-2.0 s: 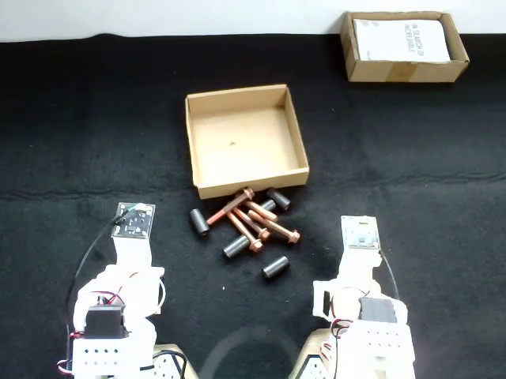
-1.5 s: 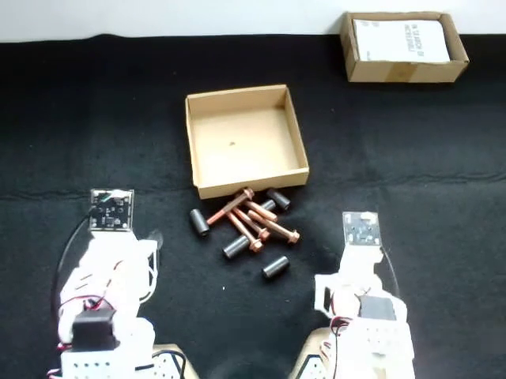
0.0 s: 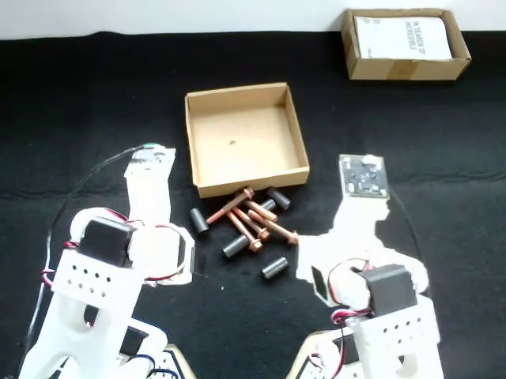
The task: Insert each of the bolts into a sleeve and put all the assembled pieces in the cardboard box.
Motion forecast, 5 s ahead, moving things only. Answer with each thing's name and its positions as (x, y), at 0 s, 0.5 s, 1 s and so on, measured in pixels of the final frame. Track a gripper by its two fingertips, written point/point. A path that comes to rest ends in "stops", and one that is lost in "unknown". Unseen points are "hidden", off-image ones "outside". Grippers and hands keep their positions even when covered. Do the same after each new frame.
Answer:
dark metal sleeve: (275, 267) hidden hidden hidden (266, 253) hidden hidden hidden hidden hidden hidden
left gripper: (161, 272)/(199, 275) (154, 268)/(202, 263) (147, 270)/(188, 268) (147, 268)/(189, 266) (148, 264)/(188, 261) (149, 266)/(188, 265) (150, 271)/(189, 271) (151, 265)/(188, 268) (153, 257)/(187, 262) (154, 249)/(187, 257) (195, 215)/(223, 231)
right gripper: (317, 246)/(334, 245) (267, 271)/(293, 264) (265, 272)/(289, 263) (263, 261)/(282, 255) (259, 251)/(273, 254) (262, 249)/(276, 252) (267, 249)/(281, 251) (284, 225)/(298, 226) (304, 196)/(318, 196) (323, 167)/(338, 167) (404, 213)/(417, 218)

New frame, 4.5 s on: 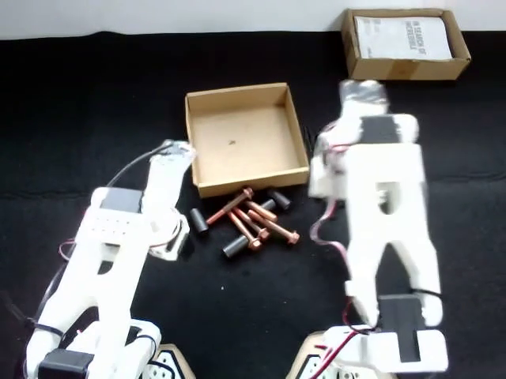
shallow open cardboard box: (247, 140) (247, 140) (247, 139) (250, 133) (252, 126) stops
dark metal sleeve: hidden hidden hidden hidden hidden hidden hidden (310, 190) (291, 192) hidden hidden
copper bolt: (231, 206) (231, 206) (231, 206) (231, 208) hidden hidden (226, 158) (210, 142) (230, 150) (245, 154) (256, 152)
copper bolt: (257, 208) (257, 208) (257, 208) (260, 205) (262, 201) (259, 196) stops
left gripper: (154, 249)/(187, 257) (195, 215)/(223, 231) (219, 203)/(244, 223) (225, 202)/(246, 218) (232, 198)/(244, 207) (231, 181)/(239, 185) (223, 156)/(234, 159) (205, 136)/(219, 137) (224, 142)/(240, 144) (239, 144)/(255, 147) (249, 143)/(265, 145)
right gripper: (323, 167)/(338, 167) (404, 213)/(417, 218) (435, 242)/(447, 250) (431, 252)/(443, 260) (429, 253)/(441, 261) (412, 244)/(426, 250) (369, 216)/(384, 217) (304, 190)/(323, 192) (281, 190)/(300, 191) (271, 192)/(289, 192) (267, 194)/(285, 194)

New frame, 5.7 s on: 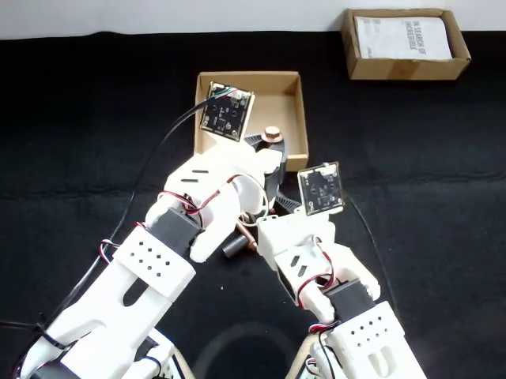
dark metal sleeve: hidden hidden hidden hidden (271, 188) (266, 162) hidden hidden hidden hidden (268, 141)
copper bolt: (270, 150) (267, 158) (260, 171) hidden (271, 188) (266, 161) hidden hidden hidden hidden (270, 143)
left gripper: (263, 141)/(280, 143) (259, 149)/(276, 152) (253, 164)/(269, 167) (242, 172)/(289, 197) (210, 173)/(256, 195) (143, 185)/(152, 188) (125, 202)/(133, 205) (107, 220)/(114, 222) (101, 227)/(108, 229) (103, 228)/(110, 229) (105, 229)/(112, 230)
right gripper: (261, 197)/(278, 196) (259, 197)/(277, 195) (257, 197)/(274, 194) (257, 197)/(275, 194) (263, 187)/(281, 184) (258, 159)/(276, 155) (262, 155)/(274, 147) (266, 151)/(272, 139) (253, 168)/(260, 153) (229, 198)/(243, 183) (206, 228)/(225, 212)

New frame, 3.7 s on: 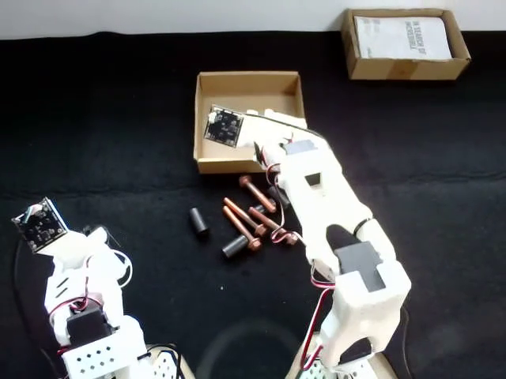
dark metal sleeve: hidden hidden hidden (268, 143) (267, 149) (266, 155) stops
dark metal sleeve: (199, 222) (199, 222) (199, 222) (199, 222) hidden hidden hidden hidden (361, 194) (414, 238) (477, 289)
copper bolt: hidden hidden hidden (270, 144) (269, 150) (269, 156) stops
left gripper: (100, 227)/(107, 228) (102, 227)/(109, 229) (104, 228)/(111, 229) (105, 229)/(112, 230) (105, 229)/(112, 230) (105, 229)/(112, 230) (105, 229)/(112, 230) (111, 245)/(119, 246) (123, 254)/(130, 255) (143, 234)/(151, 236) (183, 204)/(192, 210)
right gripper: (267, 150)/(271, 136) (244, 180)/(253, 165) (220, 210)/(236, 194) (200, 233)/(220, 218) (198, 228)/(216, 217) (195, 224)/(211, 215) (197, 186)/(212, 180) (263, 104)/(281, 101) (333, 174)/(355, 175) (403, 236)/(423, 242) (469, 283)/(484, 294)

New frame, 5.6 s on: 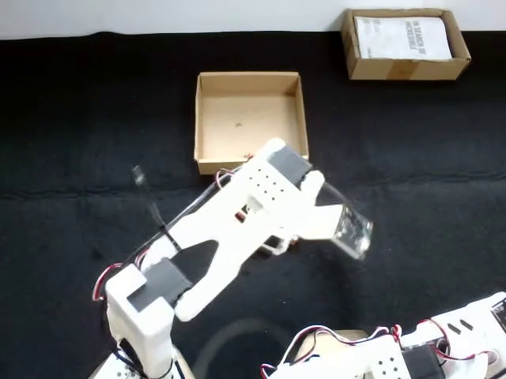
dark metal sleeve: hidden hidden hidden hidden (414, 219) (359, 192) (331, 198) (308, 205) (304, 208) hidden (308, 210)
copper bolt: (274, 225) (274, 225) (275, 225) (276, 224) hidden (274, 71) (221, 143) (251, 154) (303, 154) (310, 161) (301, 178)
left gripper: (269, 221)/(266, 246) (281, 212)/(276, 236) (281, 217)/(273, 233) (288, 212)/(284, 220) (313, 154)/(319, 163) (270, 60)/(289, 65) (214, 130)/(235, 135) (246, 142)/(265, 147) (300, 141)/(319, 145) (305, 147)/(324, 152) (296, 164)/(314, 168)
right gripper: (490, 298)/(501, 312) (482, 295)/(494, 309) (480, 293)/(492, 306) (470, 283)/(483, 295) (422, 232)/(440, 241) (347, 187)/(368, 191) (319, 194)/(342, 196) (296, 203)/(318, 202) stops

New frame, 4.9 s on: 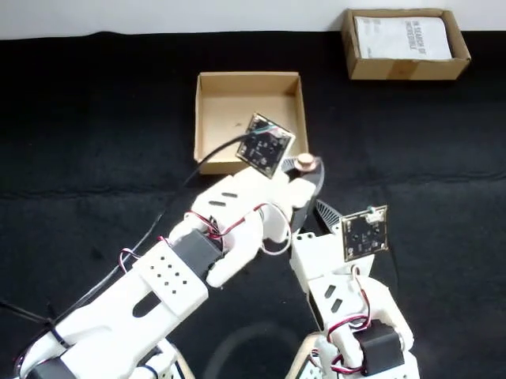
dark metal sleeve: (308, 210) (306, 210) (308, 207) (310, 168) hidden hidden (261, 140) hidden (266, 144) (265, 147) (265, 149)
copper bolt: (302, 177) (300, 185) (307, 201) (310, 165) hidden hidden (266, 142) hidden (270, 144) (270, 148) (270, 150)
left gripper: (296, 163)/(315, 167) (291, 174)/(313, 182) (287, 197)/(324, 221) (216, 196)/(232, 203) (138, 191)/(147, 194) (123, 210)/(132, 212) (120, 223)/(129, 224) stops
right gripper: (297, 204)/(318, 202) (295, 204)/(316, 202) (296, 201)/(319, 199) (298, 164)/(321, 161) (287, 134)/(302, 122) (272, 141)/(280, 127) (264, 149)/(270, 132) (269, 156)/(284, 140) (279, 197)/(300, 185) (280, 209)/(301, 198) (276, 204)/(295, 194)

